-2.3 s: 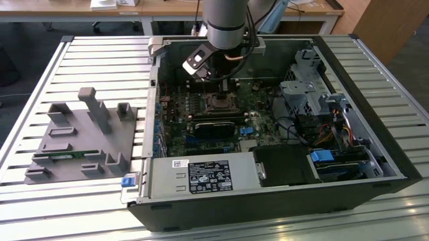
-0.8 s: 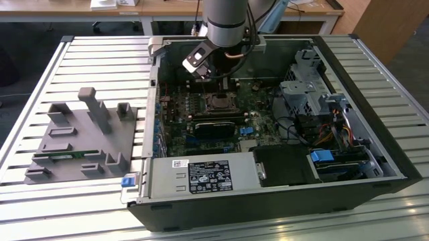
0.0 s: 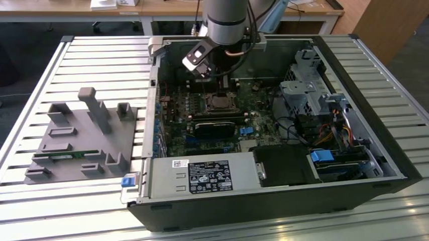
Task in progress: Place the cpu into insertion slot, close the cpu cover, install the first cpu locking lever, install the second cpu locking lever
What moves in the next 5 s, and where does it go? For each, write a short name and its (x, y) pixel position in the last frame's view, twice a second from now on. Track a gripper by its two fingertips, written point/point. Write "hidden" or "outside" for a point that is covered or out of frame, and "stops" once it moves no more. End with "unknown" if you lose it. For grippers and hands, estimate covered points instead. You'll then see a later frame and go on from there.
gripper: (221, 101)/(221, 101) (221, 100)/(221, 100) (221, 99)/(221, 99) (222, 97)/(222, 97) (222, 95)/(222, 95) (222, 93)/(222, 93) stops

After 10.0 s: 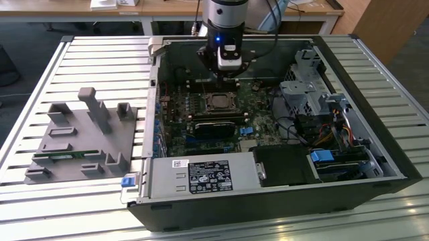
gripper: (221, 91)/(220, 91) (220, 91)/(220, 91) (220, 91)/(220, 91) (220, 91)/(220, 91) (220, 91)/(220, 91) (220, 91)/(219, 91) (219, 91)/(219, 91) (219, 92)/(219, 92) (218, 92)/(218, 92) (215, 92)/(214, 92) (210, 92)/(210, 92)

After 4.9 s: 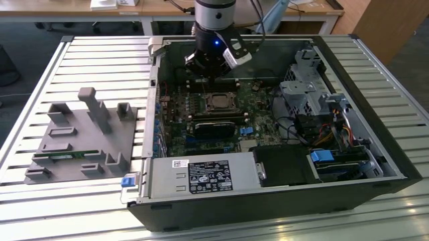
metal cpu locking lever: (204, 87) (204, 87) (204, 87) (204, 87) (204, 87) (204, 87) (204, 87) (204, 87) (204, 87) (206, 87) (213, 88)
gripper: (211, 92)/(210, 92) (209, 92)/(209, 92) (204, 93)/(204, 93) (200, 93)/(200, 93) (199, 92)/(198, 92) (198, 89)/(198, 89) (197, 87)/(197, 87) (197, 87)/(197, 87) (199, 86)/(199, 86) (203, 86)/(203, 86) (207, 86)/(207, 86)

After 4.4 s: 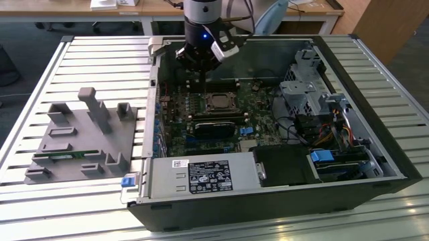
metal cpu locking lever: (205, 86) (212, 88) (216, 88) stops
gripper: (202, 86)/(202, 86) (206, 86)/(206, 86) (210, 86)/(210, 86) (210, 85)/(210, 85) (210, 86)/(210, 86) (214, 87)/(214, 87) (216, 88)/(216, 88) (217, 90)/(216, 90) stops

